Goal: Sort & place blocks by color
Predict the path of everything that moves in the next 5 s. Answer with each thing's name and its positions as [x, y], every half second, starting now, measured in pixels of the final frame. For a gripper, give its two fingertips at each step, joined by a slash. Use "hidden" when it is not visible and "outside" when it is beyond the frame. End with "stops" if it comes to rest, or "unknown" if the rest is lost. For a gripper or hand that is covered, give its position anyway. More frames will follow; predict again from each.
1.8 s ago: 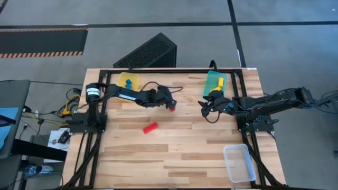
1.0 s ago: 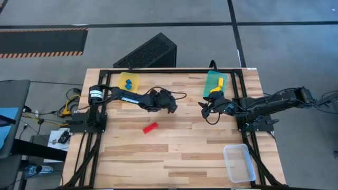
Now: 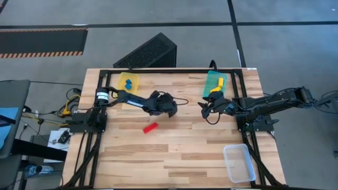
red cylinder block: hidden [178, 107] [182, 113] [183, 113] [186, 113] [190, 110] [198, 108] [204, 114] [226, 133] [238, 156] hidden
robot's left gripper: [165, 100]/[168, 103] [177, 104]/[178, 107] [181, 110]/[182, 113] [182, 110]/[183, 113] [185, 111]/[186, 114] [183, 110]/[186, 116] [181, 111]/[183, 115] [176, 111]/[178, 116] [176, 115]/[178, 120] [171, 119]/[173, 125] [159, 129]/[160, 134]
robot's right gripper: [198, 103]/[202, 98] [189, 111]/[192, 107] [186, 113]/[188, 108] [186, 114]/[188, 109] [185, 115]/[186, 113] [189, 111]/[189, 111] [197, 108]/[197, 108] [204, 113]/[205, 112] [228, 135]/[228, 134] [243, 160]/[244, 158] [241, 164]/[245, 159]

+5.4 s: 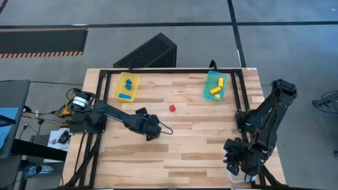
long red block: hidden hidden [146, 131] [154, 136] [161, 141] [167, 145] [174, 143] [194, 143] [223, 155] [240, 163] [239, 168]
robot's left gripper: [150, 120]/[152, 124] [151, 123]/[152, 128] [148, 125]/[150, 134] [154, 133]/[154, 134] [170, 145]/[170, 146] [173, 146]/[172, 148] [173, 145]/[173, 147] [177, 136]/[176, 142] [173, 111]/[175, 118] [171, 105]/[174, 112] [169, 104]/[173, 112]
robot's right gripper: [225, 163]/[226, 158] [217, 154]/[219, 150] [214, 154]/[215, 151] [193, 147]/[195, 144] [175, 151]/[177, 145] [172, 150]/[174, 143] [173, 149]/[173, 148] [195, 143]/[195, 142] [227, 154]/[227, 153] [243, 161]/[244, 160] [238, 166]/[241, 159]

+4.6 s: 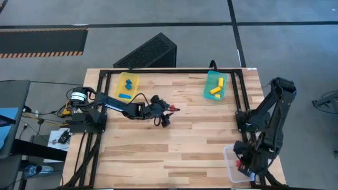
long red block: [242, 164] [239, 169] stops
red cube block: [172, 108] [172, 108] [172, 108] [171, 108] [179, 121] [190, 141] [190, 141] [190, 137] [190, 137] [190, 138] [198, 140]
robot's left gripper: [170, 105]/[174, 112] [170, 103]/[173, 110] [171, 102]/[175, 108] [169, 103]/[172, 108] [182, 115]/[182, 118] [192, 138]/[190, 142] [192, 137]/[191, 141] [191, 135]/[190, 139] [191, 137]/[189, 141] [191, 137]/[190, 141] [192, 130]/[190, 137]
robot's right gripper: [243, 163]/[243, 162] [236, 164]/[239, 158] [228, 164]/[230, 158] [223, 160]/[224, 153] [203, 143]/[206, 138] [193, 141]/[197, 137] [193, 145]/[196, 140] [190, 141]/[194, 137] [188, 140]/[192, 137] [188, 139]/[192, 136] [190, 137]/[192, 135]

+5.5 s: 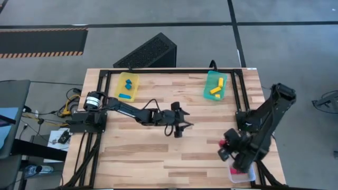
red cube block: [222, 143] [235, 156] hidden [239, 153] stops
robot's left gripper: [190, 115]/[191, 125] [186, 116]/[189, 125] [186, 114]/[189, 124] [184, 114]/[185, 118] [152, 107]/[152, 107] [141, 102]/[141, 102] [137, 102]/[137, 102] [131, 101]/[131, 101] [132, 108]/[132, 108] stops
robot's right gripper: [220, 143]/[223, 140] [234, 157]/[237, 152] [217, 140]/[221, 132] [185, 126]/[185, 119] [196, 116]/[196, 110] [205, 116]/[204, 111] [208, 114]/[208, 110] [212, 114]/[212, 110] stops

